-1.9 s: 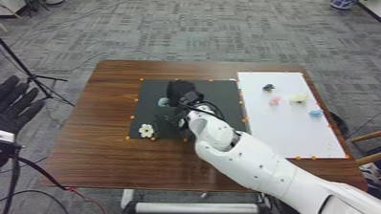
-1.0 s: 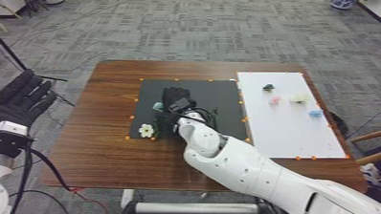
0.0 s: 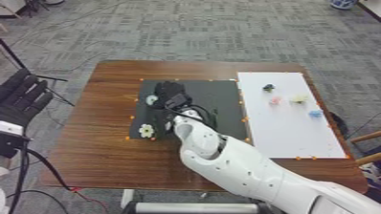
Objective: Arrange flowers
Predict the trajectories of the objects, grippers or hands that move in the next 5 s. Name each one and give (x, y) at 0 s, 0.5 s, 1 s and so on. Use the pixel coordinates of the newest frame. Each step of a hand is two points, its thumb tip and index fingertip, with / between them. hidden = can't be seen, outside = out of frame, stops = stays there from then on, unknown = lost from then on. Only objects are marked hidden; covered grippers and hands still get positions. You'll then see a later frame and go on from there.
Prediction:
left robot hand: (0, 80)/(26, 70) (0, 79)/(27, 68) (0, 77)/(28, 67) (0, 75)/(29, 65) (0, 76)/(30, 66) (0, 77)/(30, 67) (0, 77)/(29, 67) (0, 78)/(29, 68) (1, 79)/(33, 68) (3, 73)/(39, 66) (1, 75)/(32, 66)
right robot hand: (154, 106)/(157, 93) (152, 107)/(153, 95) (149, 109)/(149, 97) (147, 111)/(146, 99) (148, 112)/(147, 99) (149, 111)/(147, 97) (147, 105)/(146, 90) (144, 102)/(142, 87) (148, 111)/(143, 96) (153, 114)/(150, 99) (151, 116)/(150, 101)

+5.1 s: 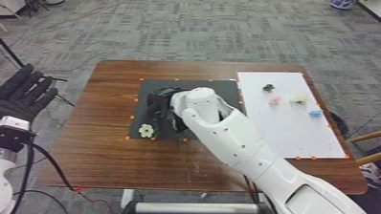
bright blue flower: (316, 114) (316, 114) hidden hidden hidden hidden hidden hidden hidden (312, 112) (277, 97)
left robot hand: (0, 76)/(30, 66) (0, 77)/(30, 67) (0, 79)/(21, 69) (0, 82)/(10, 71) outside outside outside outside outside outside outside
right robot hand: (151, 117)/(149, 101) (150, 116)/(148, 102) (172, 100)/(172, 86) (199, 80)/(202, 66) (239, 87)/(244, 72) (288, 111)/(296, 96) (303, 118)/(310, 104) (309, 120)/(314, 108) (310, 119)/(315, 108) (309, 117)/(313, 109) (277, 101)/(280, 94)

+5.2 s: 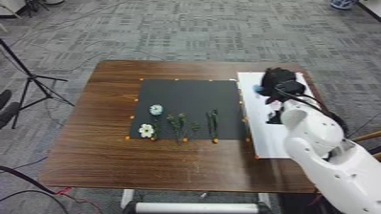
bright blue flower: (259, 90) (192, 96) (179, 102) hidden hidden hidden (172, 120) stops
branched green stem: (177, 126) (177, 126) (177, 126) (177, 126) (177, 126) (176, 127) (177, 134) stops
right robot hand: (261, 93)/(263, 87) (195, 98)/(195, 91) (182, 106)/(178, 97) (182, 108)/(177, 99) (182, 110)/(176, 100) (178, 114)/(171, 106) (179, 117)/(170, 105) (187, 109)/(183, 91) (192, 120)/(195, 105) (181, 140)/(184, 124) (173, 154)/(177, 137)

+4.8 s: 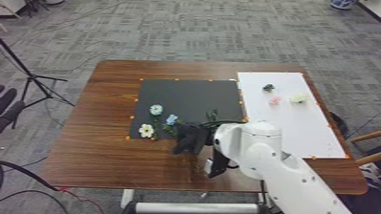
right robot hand: (174, 152)/(178, 135) (172, 152)/(177, 136) (170, 146)/(176, 131) (171, 144)/(176, 128) (172, 144)/(176, 128) (173, 145)/(177, 127) (188, 122)/(191, 107) (238, 93)/(241, 80) (277, 103)/(281, 89) (273, 105)/(276, 93) (270, 105)/(271, 95)

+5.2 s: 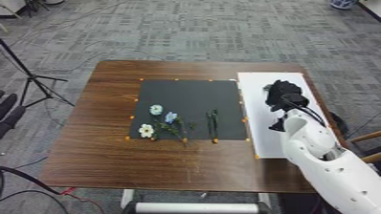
cream ruffled flower: hidden (299, 99) (299, 99) (299, 99) (299, 99) (299, 99) (299, 99) (299, 99) (299, 99) (298, 101) (289, 97)
right robot hand: (268, 103)/(270, 95) (224, 92)/(224, 86) (194, 103)/(193, 96) (189, 115)/(187, 107) (187, 116)/(184, 107) (185, 115)/(184, 105) (197, 105)/(199, 92) (250, 96)/(258, 82) (298, 103)/(308, 90) (299, 105)/(305, 95) (292, 102)/(294, 92)

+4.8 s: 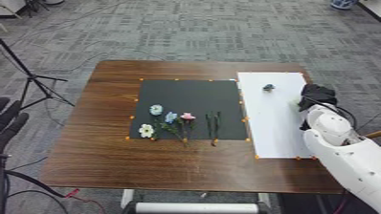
cream ruffled flower: (297, 104) (277, 87) (236, 85) (212, 97) (214, 103) (214, 106) stops
right robot hand: (299, 107)/(302, 98) (282, 93)/(282, 83) (243, 91)/(242, 80) (220, 101)/(216, 91) (222, 107)/(218, 96) (221, 109)/(219, 97) (226, 105)/(222, 92) (249, 92)/(248, 76) (263, 94)/(264, 80) (266, 96)/(266, 87) (263, 95)/(262, 86)

